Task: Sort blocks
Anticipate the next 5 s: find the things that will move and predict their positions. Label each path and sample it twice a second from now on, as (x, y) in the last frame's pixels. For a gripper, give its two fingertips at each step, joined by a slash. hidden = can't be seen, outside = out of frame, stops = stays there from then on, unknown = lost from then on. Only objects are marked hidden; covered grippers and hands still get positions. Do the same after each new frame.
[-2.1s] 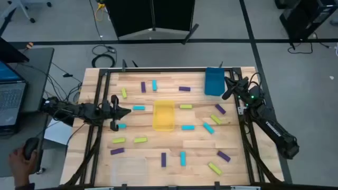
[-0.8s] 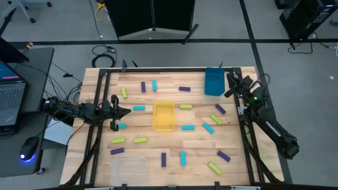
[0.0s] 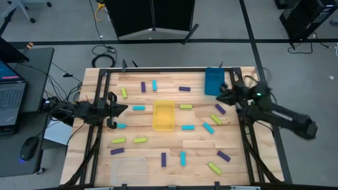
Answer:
light blue block: (209, 128) (209, 128) (209, 128) hidden hidden hidden hidden (212, 91) (214, 86) (215, 83) hidden
robot's left gripper: (128, 106)/(128, 107) (126, 105)/(126, 106) (126, 102)/(127, 103) (127, 103)/(128, 104) (128, 104)/(128, 105) (128, 104)/(128, 105) (128, 104)/(128, 105) (128, 103)/(128, 103) (128, 103)/(128, 103) (128, 100)/(129, 100) (129, 93)/(130, 93)
robot's right gripper: (214, 100)/(213, 99) (194, 108)/(194, 107) (199, 115)/(200, 113) (203, 127)/(207, 121) (205, 129)/(209, 123) (205, 129)/(207, 126) (202, 124)/(204, 121) (209, 89)/(212, 88) (214, 73)/(221, 73) (203, 72)/(211, 69) (194, 83)/(199, 78)

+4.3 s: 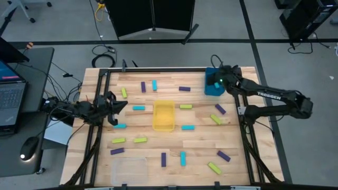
purple block: (143, 87) hidden hidden hidden (143, 87) (143, 87) hidden hidden hidden (146, 80) (145, 101)
robot's left gripper: (128, 102)/(128, 103) (127, 95)/(127, 95) (134, 88)/(137, 89) (141, 76)/(147, 78) (140, 84)/(146, 86) (141, 86)/(147, 88) (142, 86)/(146, 88) (143, 86)/(145, 87) (144, 80)/(146, 82) (145, 80)/(148, 82) (143, 102)/(144, 105)
robot's right gripper: (213, 72)/(222, 71) (195, 81)/(201, 75) (193, 85)/(198, 80) (191, 90)/(196, 84) stops

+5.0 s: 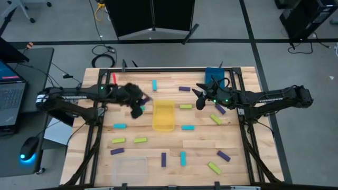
purple block: (145, 101) (140, 120) (136, 138) (132, 155) (129, 169) (130, 170) stops
robot's left gripper: (143, 102)/(144, 105) (138, 125)/(138, 129) (135, 138)/(134, 142) (133, 153)/(132, 157) (127, 167)/(126, 171) (128, 162)/(126, 171) (137, 141)/(136, 150) (137, 113)/(139, 122) (135, 107)/(138, 116) stops
robot's right gripper: (192, 89)/(196, 85) (192, 90)/(196, 86) (191, 92)/(195, 88) (191, 92)/(195, 88) (191, 92)/(195, 88) (191, 92)/(195, 88) (189, 98)/(192, 92) (185, 104)/(187, 99) (185, 112)/(187, 106) (186, 110)/(188, 103) (187, 109)/(188, 105)

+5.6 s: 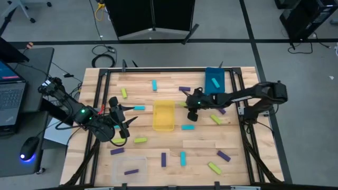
lime green block: (185, 105) (167, 107) (166, 116) (164, 121) stops
light blue block: (139, 108) (139, 108) (139, 108) (139, 108) (139, 108) (139, 108) (139, 108) (139, 108) (141, 106) (153, 95) (181, 83)
robot's left gripper: (135, 108)/(138, 116) (134, 105)/(138, 113) (134, 106)/(138, 115) (134, 105)/(138, 114) (139, 96)/(142, 103) (139, 100)/(139, 107) (139, 102)/(139, 112) (139, 106)/(139, 112) (139, 106)/(139, 109) (150, 95)/(150, 99) (182, 80)/(183, 84)
robot's right gripper: (185, 106)/(185, 103) (168, 109)/(168, 105) (166, 113)/(168, 103) (171, 105)/(174, 95) (188, 100)/(192, 90) (190, 105)/(193, 97) (190, 108)/(193, 99) (190, 108)/(193, 99) (190, 107)/(193, 99) (190, 107)/(193, 99) (203, 99)/(205, 89)

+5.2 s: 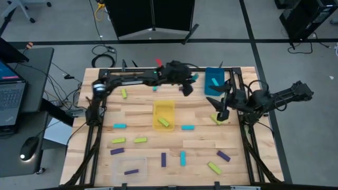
light blue block: (194, 79) (203, 77) (212, 76) (214, 78) (219, 88) stops
robot's left gripper: (194, 78)/(195, 81) (212, 78)/(213, 81) (214, 76)/(215, 78) (212, 76)/(215, 78) (210, 72)/(213, 75) (208, 64)/(208, 64) (187, 74)/(187, 74) (147, 87)/(147, 87) (134, 92)/(134, 92) stops
robot's right gripper: (206, 98)/(209, 87) (207, 99)/(209, 88) (205, 101)/(207, 90) (205, 102)/(207, 90) (205, 101)/(207, 90) (205, 101)/(207, 90) (203, 98)/(207, 87) (186, 91)/(190, 85) (183, 91)/(185, 84) (185, 92)/(187, 86) (186, 93)/(187, 90)

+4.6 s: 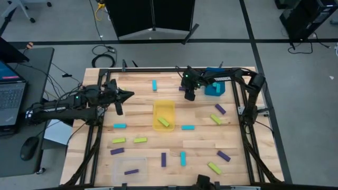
purple block: (132, 172) (132, 172) (132, 172) (132, 172) (132, 172) (132, 172) (138, 176) stops
purple block: (184, 89) (179, 89) (175, 89) (164, 102) (145, 133) (134, 160) (129, 170) (126, 168) stops
robot's left gripper: (134, 93)/(134, 93) (134, 93)/(134, 93) (134, 93)/(134, 93) (134, 91)/(134, 92) (134, 91)/(134, 91) (133, 91)/(134, 91) (134, 91)/(134, 92) (130, 90)/(130, 90) (130, 90)/(135, 93) (121, 90)/(130, 92) (121, 91)/(130, 93)
robot's right gripper: (186, 92)/(187, 86) (186, 93)/(187, 90) (184, 89)/(185, 86) (161, 103)/(161, 99) (145, 135)/(144, 131) (137, 164)/(135, 161) (141, 174)/(135, 165) (138, 148)/(136, 142) (156, 115)/(157, 114) (177, 111)/(178, 109) (179, 112)/(180, 111)

